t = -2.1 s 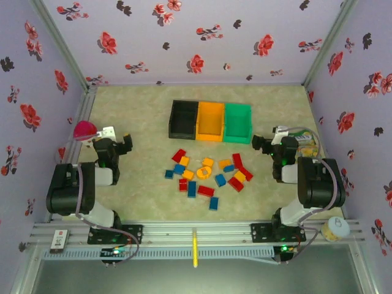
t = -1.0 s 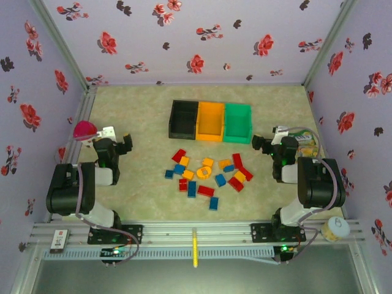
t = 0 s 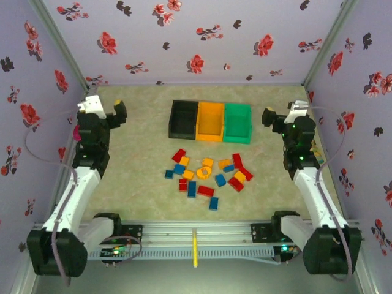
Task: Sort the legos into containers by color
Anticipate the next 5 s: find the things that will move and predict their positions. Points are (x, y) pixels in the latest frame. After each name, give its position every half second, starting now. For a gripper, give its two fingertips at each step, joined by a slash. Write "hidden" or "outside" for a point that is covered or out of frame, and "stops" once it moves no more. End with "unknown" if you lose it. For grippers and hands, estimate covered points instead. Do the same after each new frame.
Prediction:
red rectangular brick: (237, 160) (237, 160) (237, 160) (237, 160) (237, 158) (236, 142) (236, 120) (240, 116) (234, 123) stops
robot's left gripper: (92, 107)/(117, 101) (108, 99)/(135, 97) (119, 100)/(145, 100) (120, 104)/(146, 104) (122, 106)/(147, 106) (124, 106)/(149, 106) (130, 110)/(155, 110) (136, 114)/(160, 115) (147, 126)/(170, 129) (178, 146)/(196, 156) (197, 163)/(209, 175)
robot's right gripper: (270, 109)/(293, 112) (247, 120)/(269, 122) (232, 150)/(246, 151) (232, 159)/(243, 160) (235, 159)/(240, 159) (233, 138)/(238, 138) (234, 119)/(240, 119) (237, 113)/(243, 113) (235, 111)/(244, 111) (241, 113)/(252, 114) (246, 116)/(258, 119)

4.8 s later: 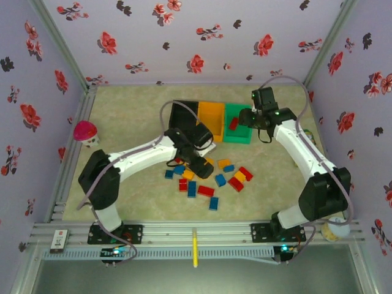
orange round lego piece: hidden (204, 173) hidden hidden hidden hidden hidden hidden (208, 118) stops
robot's left gripper: (193, 160)/(207, 172) (199, 165)/(210, 177) (199, 170)/(208, 180) (202, 171)/(208, 177) (203, 158)/(209, 163) (203, 118)/(209, 122) (202, 113)/(210, 117) (194, 105)/(203, 109) (172, 109)/(183, 114) (169, 111)/(181, 115) (169, 112)/(180, 116)
robot's right gripper: (244, 118)/(255, 120) (249, 117)/(260, 119) (250, 119)/(262, 121) (252, 119)/(264, 121) (255, 118)/(267, 121) (256, 126)/(267, 128) (254, 133)/(265, 136) (242, 141)/(252, 142) (224, 162)/(234, 162) (223, 167)/(235, 166) (224, 168)/(234, 167)

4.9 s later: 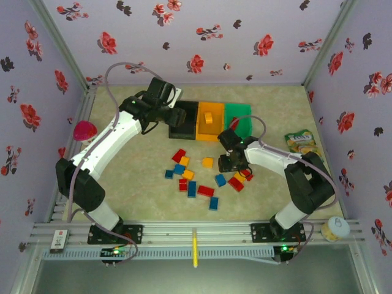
robot's left gripper: (169, 112)/(180, 116) (168, 112)/(180, 116) (165, 110)/(177, 114) (159, 113)/(171, 117) (154, 120)/(166, 124) (152, 125)/(165, 128) (154, 159)/(167, 159) (162, 172)/(174, 173) (165, 173)/(177, 175) stops
robot's right gripper: (224, 168)/(235, 167) (225, 167)/(233, 166) (221, 152)/(229, 151) (203, 122)/(210, 121) (183, 109)/(192, 108) (185, 106)/(196, 105) (201, 108)/(214, 107) (205, 113)/(217, 112) (208, 114)/(220, 114) stops

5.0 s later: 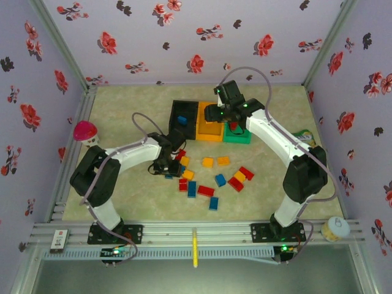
blue square brick: (169, 175) (168, 175) hidden hidden (179, 124) stops
robot's left gripper: (165, 174)/(176, 175) (166, 174)/(172, 175) (168, 138)/(174, 139) (178, 113)/(183, 114) (177, 107)/(190, 108) (159, 123)/(174, 125) (158, 137)/(174, 140) (159, 138)/(175, 142) (163, 136)/(179, 141) stops
robot's right gripper: (209, 114)/(221, 113) (210, 113)/(222, 113) (217, 122)/(229, 121) (221, 136)/(233, 135) (223, 145)/(235, 144) (218, 155)/(230, 153) (210, 160)/(222, 159) (203, 158)/(216, 158) (202, 159)/(215, 158) (203, 159)/(214, 159) (205, 157)/(214, 157)

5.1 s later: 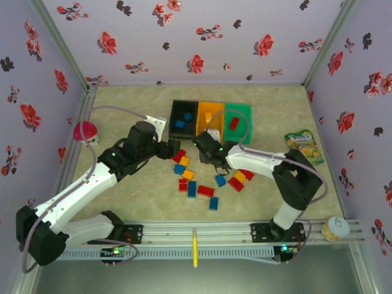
robot's left gripper: (162, 136)/(178, 141) (163, 136)/(179, 141) (165, 137)/(182, 142) (165, 137)/(182, 142) (165, 140)/(181, 145) (167, 158)/(183, 161) (174, 174)/(189, 176) (181, 174)/(195, 177) (184, 174)/(196, 176) (188, 171)/(196, 173) (202, 133)/(211, 135)
robot's right gripper: (206, 153)/(215, 153) (217, 122)/(225, 122) (213, 113)/(221, 113) (212, 108)/(221, 107) (213, 109)/(224, 109) (215, 120)/(227, 120) (219, 128)/(231, 128) (220, 129)/(232, 129) (221, 131)/(234, 130) (223, 131)/(236, 131) (229, 132)/(242, 133)

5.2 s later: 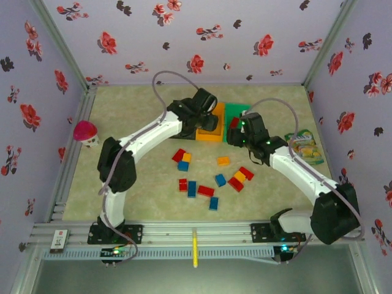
blue square brick: (221, 180) (221, 180) (221, 180) (221, 180) hidden hidden hidden hidden hidden (182, 114) (182, 114)
robot's left gripper: (204, 121)/(212, 123) (203, 119)/(211, 122) (197, 115)/(211, 119) (177, 121)/(193, 126) (168, 137)/(183, 143) (165, 142)/(180, 148) (162, 153)/(177, 157) (162, 153)/(177, 157) (162, 154)/(177, 157) (159, 159)/(174, 160) (163, 150)/(177, 153)
robot's right gripper: (231, 134)/(244, 134) (233, 144)/(245, 144) (227, 153)/(239, 153) (218, 173)/(230, 171) (218, 179)/(226, 177) (210, 156)/(216, 153) (189, 115)/(195, 113) (179, 112)/(185, 111) (178, 108)/(188, 105) (201, 116)/(214, 112) (220, 128)/(233, 126)

